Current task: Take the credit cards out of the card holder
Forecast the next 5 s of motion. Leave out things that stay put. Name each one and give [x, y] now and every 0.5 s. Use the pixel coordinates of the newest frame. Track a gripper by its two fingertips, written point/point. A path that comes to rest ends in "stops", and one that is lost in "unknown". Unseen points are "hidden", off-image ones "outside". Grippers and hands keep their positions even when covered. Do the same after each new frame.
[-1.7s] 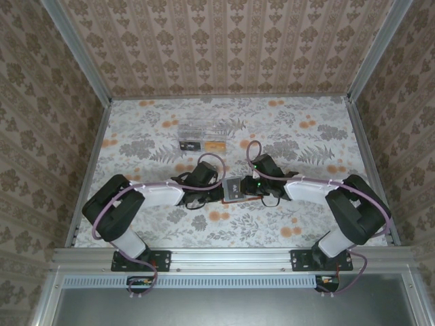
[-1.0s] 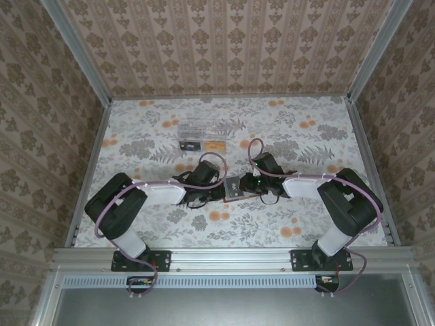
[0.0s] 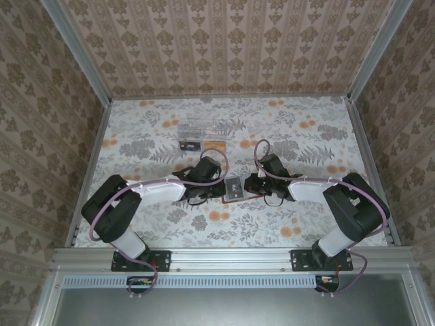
black credit card: [235, 188] [236, 188] [237, 188] [238, 187] [240, 186] [241, 187] [241, 187] [243, 187] [246, 187] [252, 185] [260, 175]
robot's left gripper: [222, 191]/[223, 191] [224, 193]/[225, 193] [227, 194]/[227, 194] [227, 194]/[227, 194] [227, 194]/[228, 194] [227, 194]/[227, 194] [229, 187]/[231, 187] [231, 188]/[232, 188] [231, 188]/[232, 188] [231, 189]/[232, 189] [227, 183]/[235, 183]
robot's right gripper: [244, 186]/[245, 187] [243, 187]/[245, 187] [242, 188]/[245, 188] [243, 187]/[244, 187] [248, 185]/[248, 186] [252, 184]/[252, 184] [249, 188]/[251, 189] [245, 187]/[247, 188] [246, 188]/[246, 188] [257, 185]/[257, 186] [270, 178]/[270, 178]

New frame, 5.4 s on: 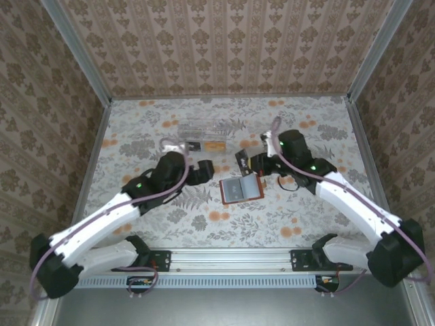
black credit card: [243, 162] [199, 149] hidden hidden hidden hidden hidden [190, 145] stops
robot's left gripper: [186, 169]/[209, 166] [140, 187]/[162, 180] [129, 198]/[152, 190] [126, 200]/[150, 191] [126, 200]/[149, 191] [125, 200]/[149, 191] [125, 200]/[149, 192] [134, 198]/[158, 191] [176, 190]/[195, 185] [211, 189]/[224, 186] [221, 191]/[232, 189]
robot's right gripper: [249, 163]/[250, 163] [202, 148]/[203, 148] [192, 148]/[192, 147] [190, 144]/[190, 144] [190, 148]/[191, 145] [191, 143]/[192, 137] [191, 139]/[193, 133] [198, 136]/[201, 130] [231, 157]/[235, 155] [260, 187]/[262, 187] [254, 187]/[256, 187]

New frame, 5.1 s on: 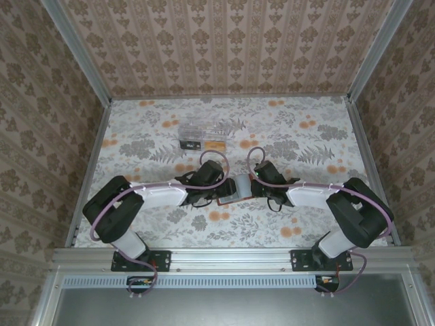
black credit card: hidden [229, 190] [229, 190] [229, 190] [229, 190] [229, 189] [233, 187] [239, 184] [249, 175] [237, 164] [209, 150]
robot's left gripper: [222, 191]/[233, 189] [227, 189]/[239, 186] [227, 188]/[245, 184] [222, 183]/[229, 182] [220, 192]/[223, 191] [219, 194]/[221, 194] [219, 194]/[221, 194] [219, 195]/[221, 194] [218, 195]/[220, 195] [193, 179]/[213, 174] [152, 187]/[171, 180]
robot's right gripper: [254, 187]/[256, 187] [254, 187]/[256, 187] [253, 187]/[256, 187] [254, 178]/[258, 178] [237, 186]/[240, 186] [233, 189]/[236, 189] [234, 186]/[235, 186] [246, 183]/[246, 183] [255, 173]/[255, 173] [247, 164]/[248, 164] [210, 147]/[210, 146]

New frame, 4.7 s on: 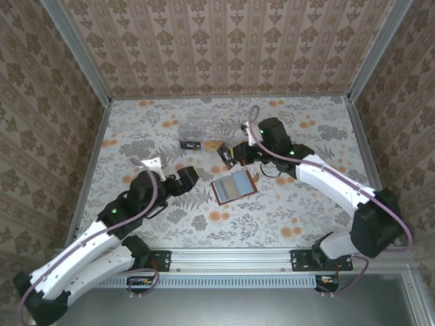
brown card holder: [234, 187] [234, 187] [234, 187] [234, 187] [234, 187] [234, 187] [234, 187] [234, 187] [234, 187] [230, 188] [224, 189]
black credit card: [227, 156] [196, 145] hidden hidden hidden hidden hidden [190, 145] stops
robot's left gripper: [175, 177]/[194, 170] [146, 193]/[165, 186] [132, 195]/[152, 188] [128, 196]/[150, 189] [127, 198]/[149, 191] [127, 198]/[149, 191] [127, 198]/[149, 191] [136, 198]/[159, 192] [168, 197]/[189, 192] [189, 198]/[209, 192] [195, 195]/[212, 189]
robot's right gripper: [232, 153]/[232, 153] [199, 142]/[199, 142] [187, 144]/[187, 143] [187, 145]/[187, 144] [187, 144]/[188, 144] [191, 141]/[191, 141] [190, 141]/[191, 137] [195, 138]/[197, 135] [233, 164]/[234, 164] [253, 185]/[255, 185] [242, 196]/[244, 196]

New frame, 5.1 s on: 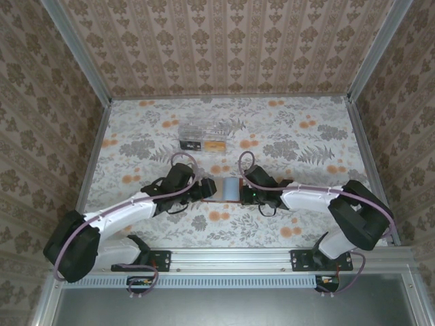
robot's left gripper: [197, 195]/[213, 189] [204, 191]/[218, 186] [207, 190]/[221, 186] [210, 190]/[224, 185] [213, 189]/[228, 184] [214, 189]/[229, 183] [226, 191]/[241, 187] [222, 187]/[237, 183] [207, 185]/[207, 184] [208, 190]/[208, 190] [209, 192]/[209, 192]
robot's right gripper: [242, 196]/[244, 196] [238, 187]/[240, 187] [239, 190]/[241, 190] [239, 190]/[241, 190] [239, 190]/[241, 190] [242, 185]/[245, 185] [250, 179]/[253, 179] [250, 181]/[253, 181] [230, 183]/[233, 184] [223, 185]/[227, 186] [223, 188]/[226, 189]

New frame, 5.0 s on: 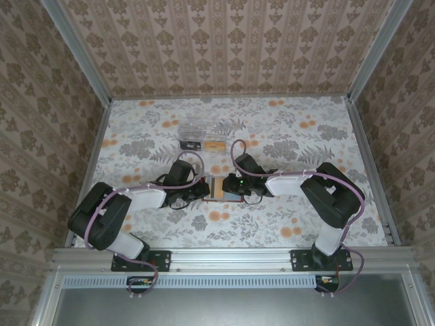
gold credit card with black stripe: [217, 188] [217, 188] [217, 187] [223, 187] [223, 187] [222, 187] [222, 186] [233, 186] [236, 170] [237, 155] hidden
robot's left gripper: [209, 192]/[209, 192] [209, 192]/[209, 192] [209, 192]/[209, 192] [208, 193]/[209, 193] [213, 189]/[214, 188] [214, 192]/[214, 192] [214, 192]/[214, 192] [214, 192]/[214, 192] [212, 190]/[214, 190] [179, 175]/[199, 170] [157, 185]/[177, 179]
robot's right gripper: [223, 188]/[226, 189] [221, 188]/[224, 189] [223, 187]/[223, 187] [229, 187]/[230, 187] [229, 186]/[229, 187] [227, 187]/[229, 187] [227, 186]/[227, 186] [237, 185]/[238, 186] [247, 179]/[247, 179] [234, 150]/[235, 150] [211, 146]/[211, 145]

